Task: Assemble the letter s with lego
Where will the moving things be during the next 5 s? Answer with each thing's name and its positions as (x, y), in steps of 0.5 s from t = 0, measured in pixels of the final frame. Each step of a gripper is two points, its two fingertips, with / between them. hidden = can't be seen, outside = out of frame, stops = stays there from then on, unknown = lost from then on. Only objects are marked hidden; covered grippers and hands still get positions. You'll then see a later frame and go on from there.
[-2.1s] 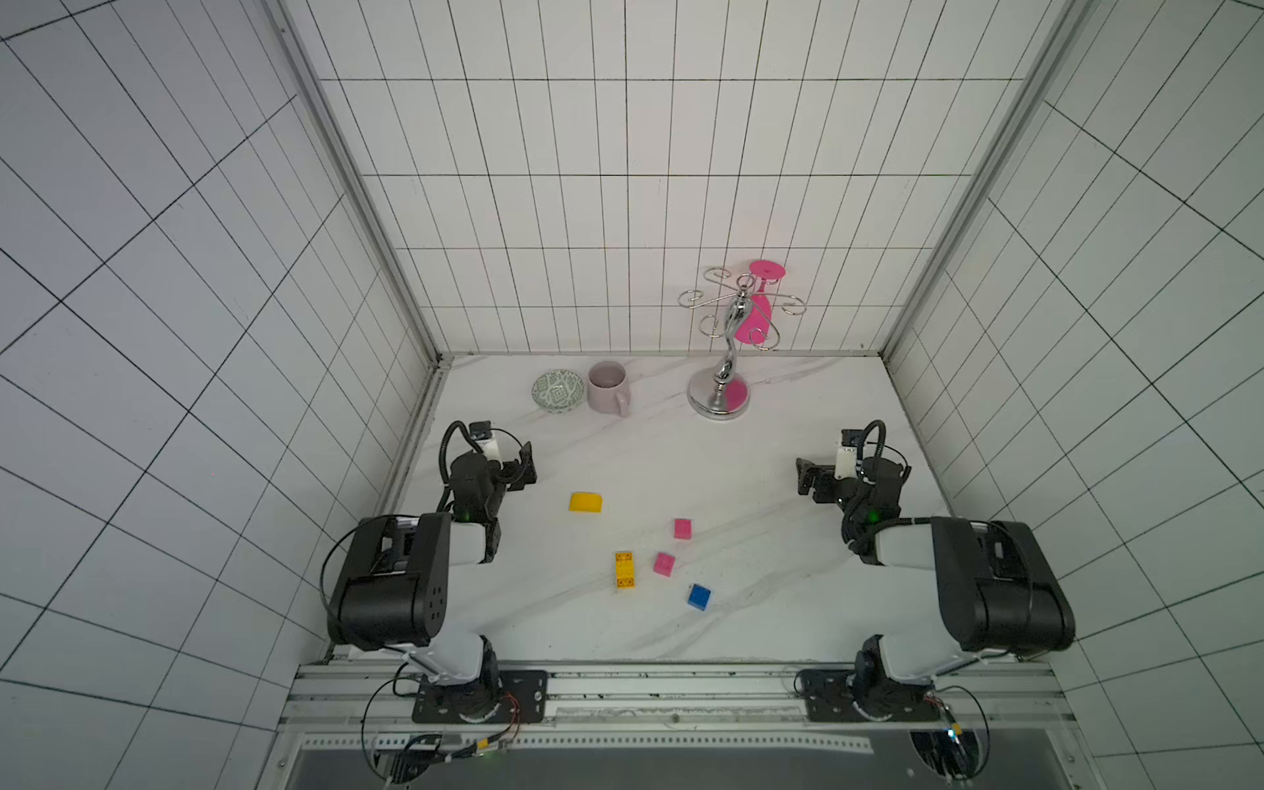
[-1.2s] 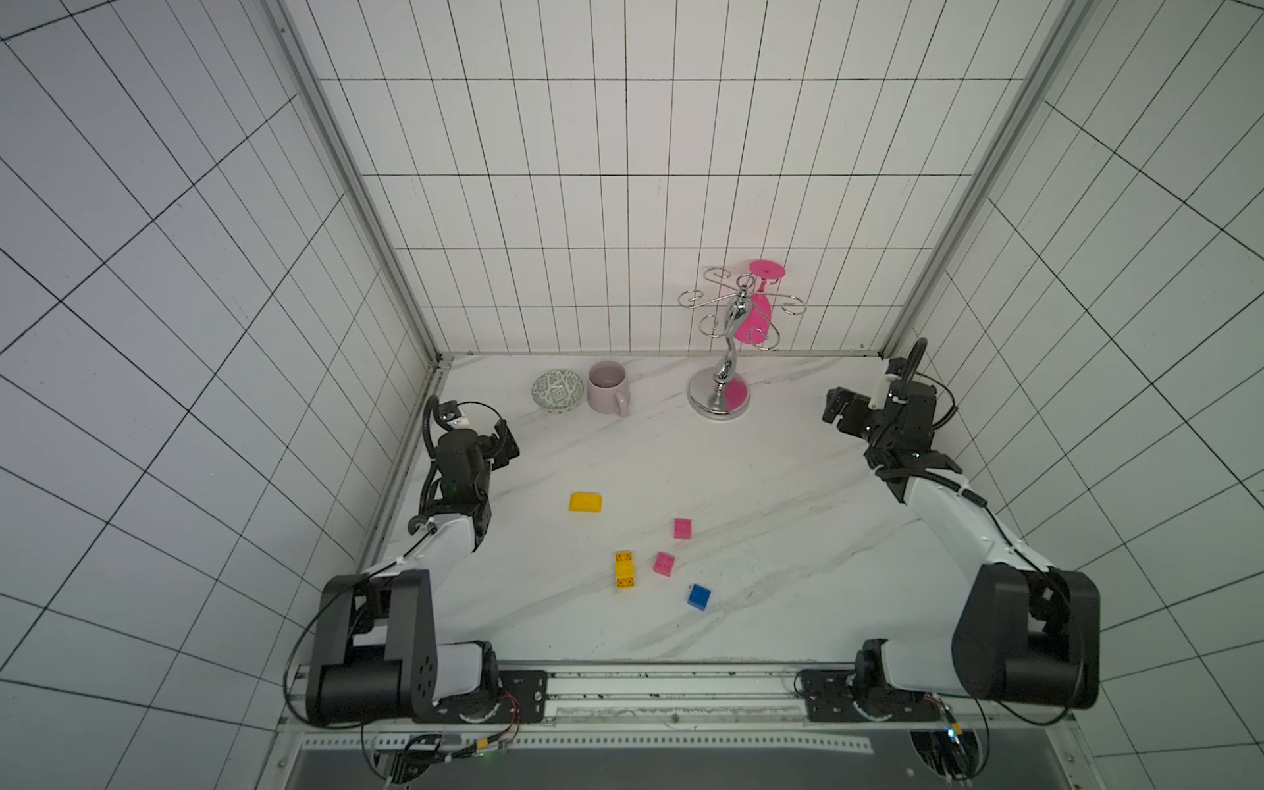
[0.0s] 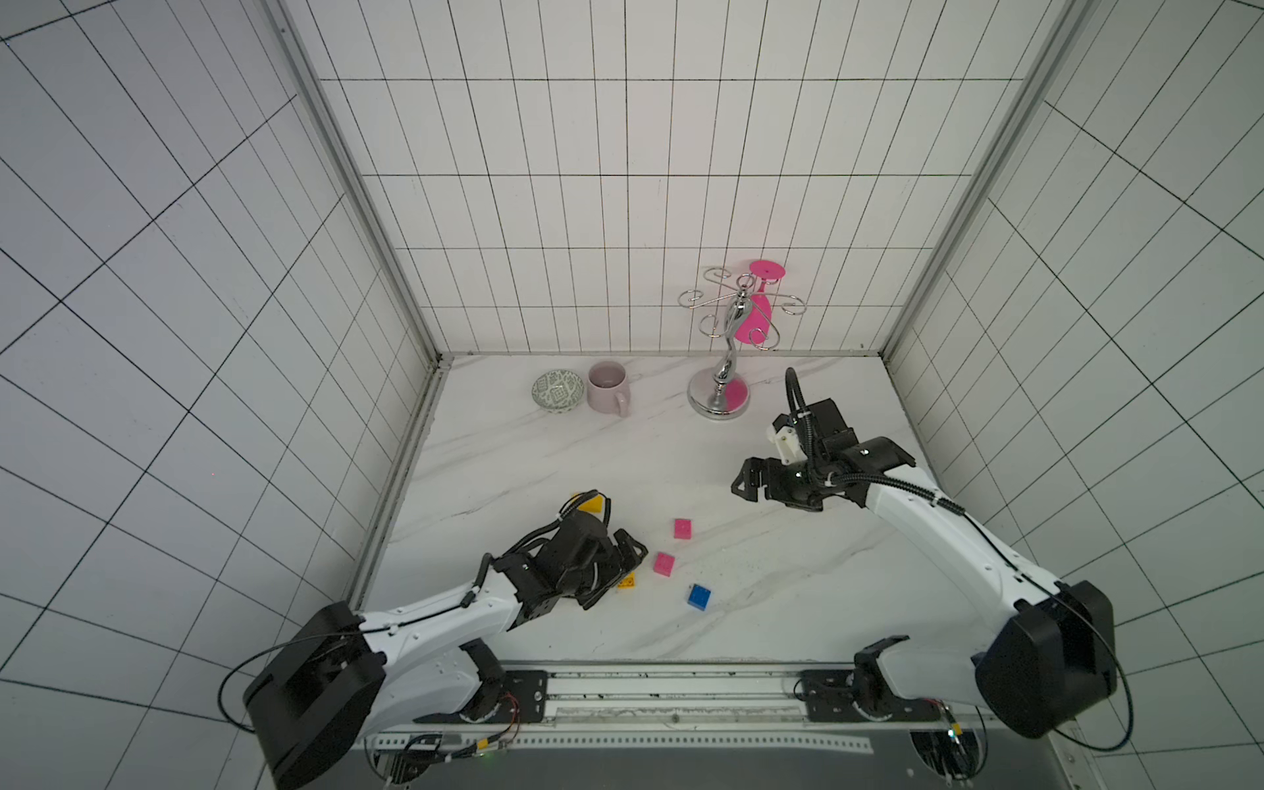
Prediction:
robot's left gripper: (611, 581)/(645, 551) (632, 576)/(666, 546) (636, 567)/(668, 535) (636, 561)/(669, 530) (540, 508)/(578, 479) (538, 519)/(582, 501) stops
robot's right gripper: (734, 488)/(777, 498) (738, 493)/(782, 502) (740, 497)/(784, 507) (735, 502)/(780, 512) (701, 525)/(741, 525) (680, 572)/(708, 555) (691, 605)/(712, 581) (690, 609)/(709, 585) (693, 614)/(710, 591) (697, 600)/(706, 590) (723, 565)/(731, 552)

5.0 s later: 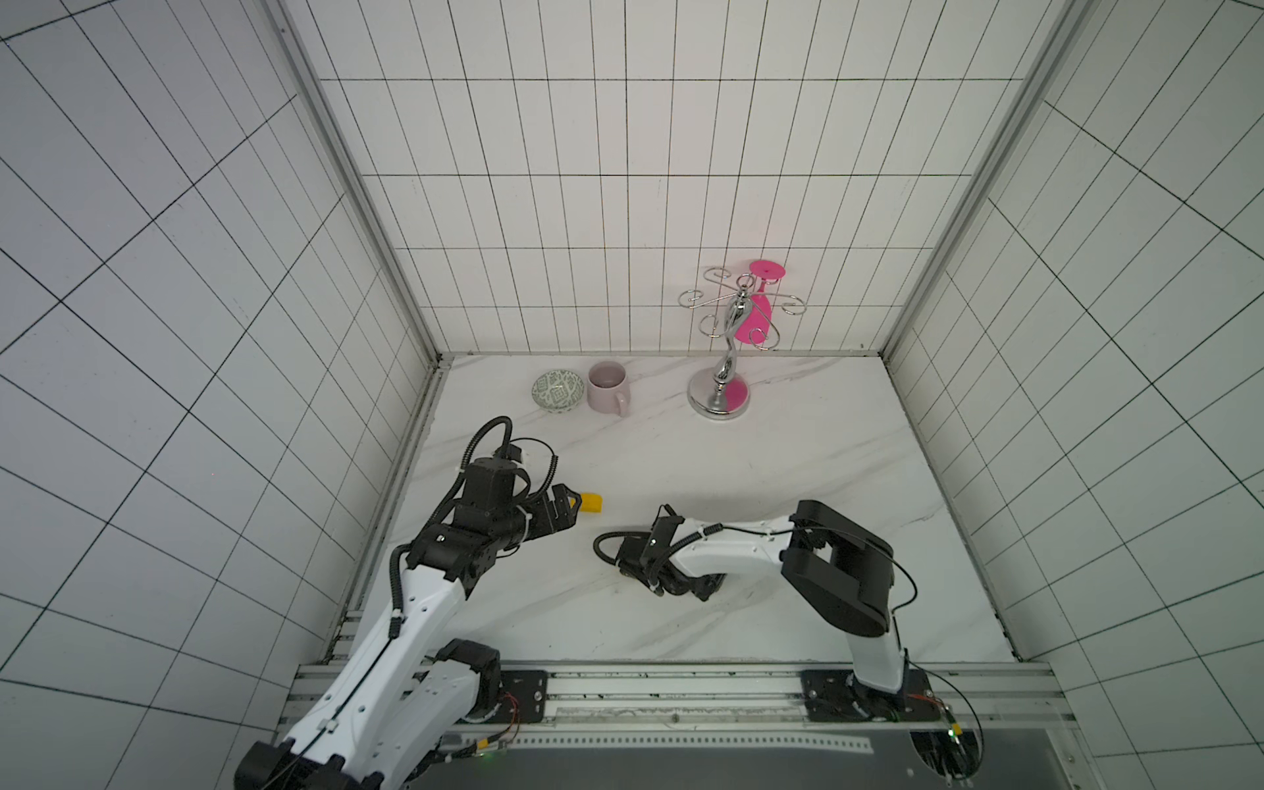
robot's left gripper: (535, 513)/(579, 499) (532, 514)/(576, 500) (532, 514)/(576, 500) (532, 514)/(576, 499) (532, 515)/(576, 500) (532, 515)/(576, 500) (532, 515)/(576, 500) (532, 515)/(577, 500) (532, 515)/(576, 500) (513, 494)/(559, 484) (502, 491)/(551, 485)
robot's right gripper: (723, 565)/(731, 551) (695, 570)/(721, 546) (707, 576)/(731, 558) (709, 575)/(731, 556) (710, 567)/(733, 547) (712, 565)/(734, 548) (711, 563)/(730, 548) (713, 568)/(731, 554) (716, 564)/(729, 554) (653, 552)/(663, 538) (648, 560)/(655, 545)

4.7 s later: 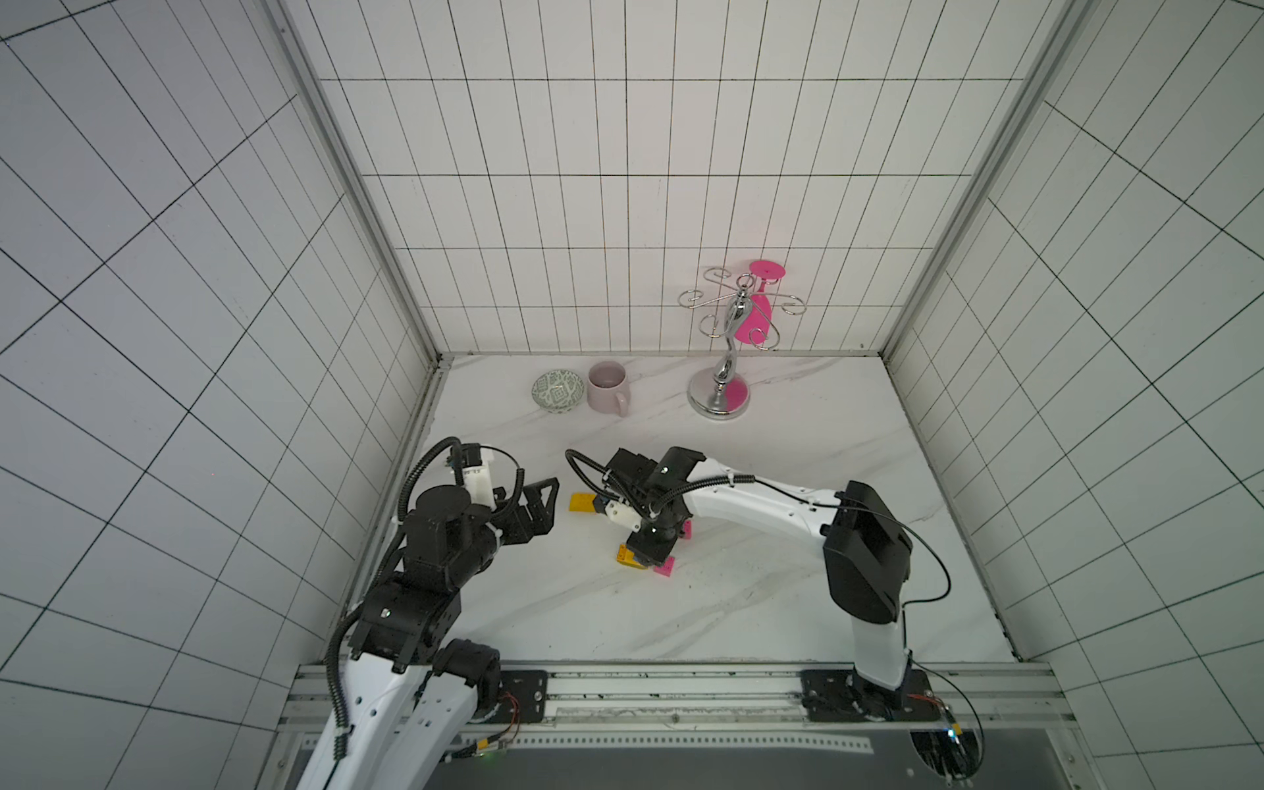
long orange lego brick: (634, 557) (634, 557) (634, 557) (632, 558) (630, 559) hidden hidden (598, 555) stops
robot's right gripper: (646, 562)/(653, 547) (646, 559)/(652, 544) (648, 563)/(653, 548) (642, 564)/(648, 549) (643, 568)/(647, 551) (642, 574)/(645, 557) (639, 586)/(646, 554) (665, 500)/(693, 485) (672, 537)/(705, 532) (672, 532)/(700, 529) (675, 526)/(691, 524)

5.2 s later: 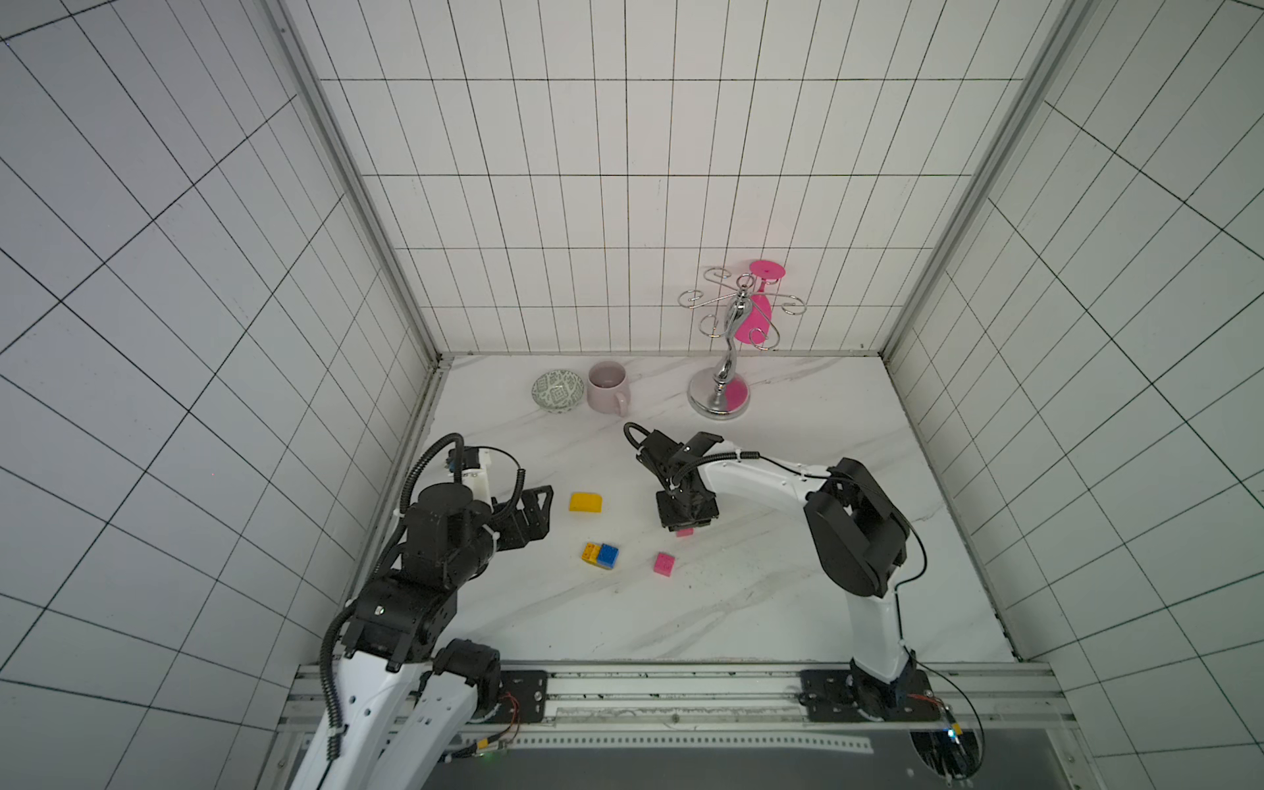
pink lego brick: (664, 565) hidden hidden hidden hidden hidden (695, 531) stops
robot's right gripper: (676, 527)/(691, 524) (656, 582)/(665, 568) (660, 578)/(667, 562) (659, 581)/(665, 565) (659, 575)/(665, 559) (661, 573)/(668, 558) (682, 529)/(696, 521) stops

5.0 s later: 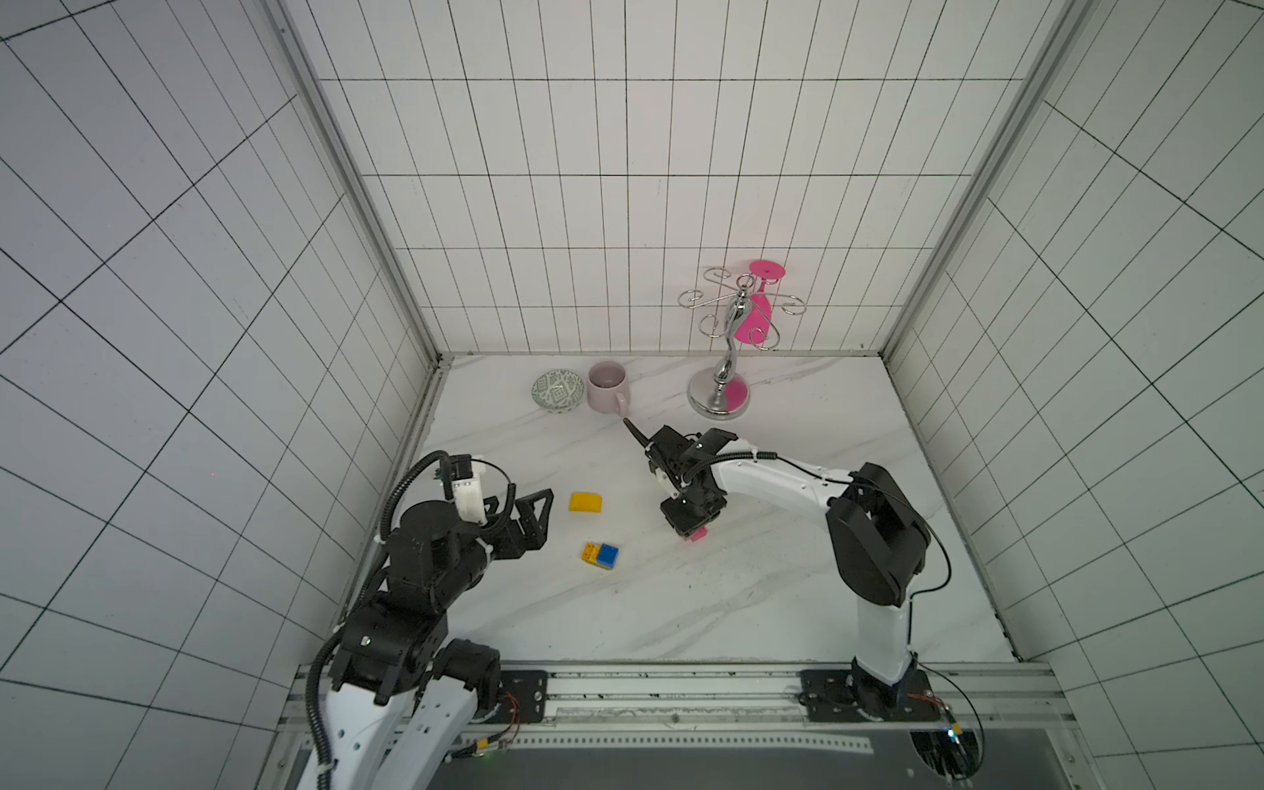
robot's right gripper: (681, 532)/(694, 524) (683, 533)/(696, 525) (685, 535)/(698, 526) (684, 534)/(696, 526) (683, 533)/(696, 526) (684, 538)/(709, 526) (697, 509)/(726, 504) (682, 520)/(720, 529) (666, 527)/(702, 541) (688, 539)/(729, 530) (675, 549)/(705, 527)

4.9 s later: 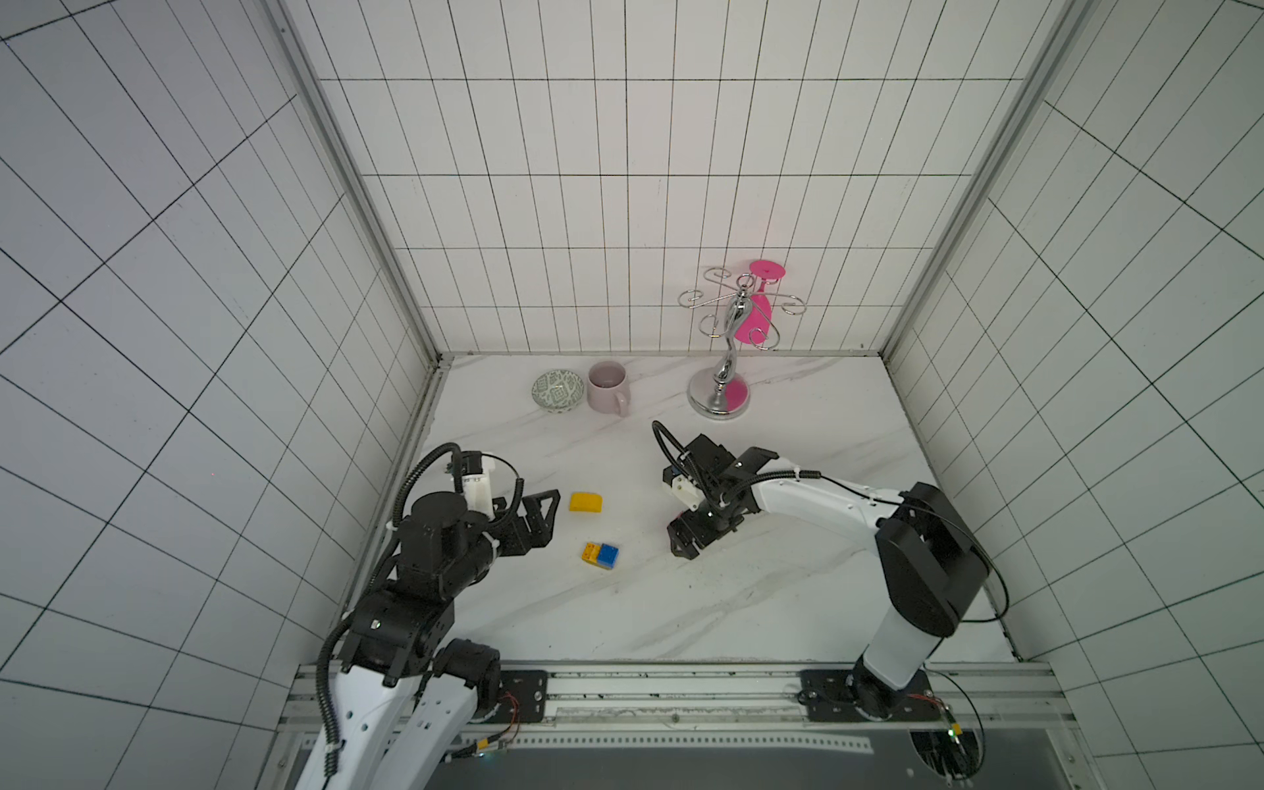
robot's left gripper: (509, 500)/(557, 494) (510, 500)/(558, 494) (508, 500)/(556, 494) (514, 503)/(560, 493) (546, 551)/(581, 522) (502, 510)/(537, 482) (471, 495)/(520, 480) stops
robot's right gripper: (675, 552)/(707, 529) (677, 546)/(703, 526) (678, 536)/(696, 522) (684, 532)/(697, 521) (664, 525)/(676, 515) (597, 539)/(606, 525) (589, 545)/(597, 529) (591, 553)/(598, 537) stops

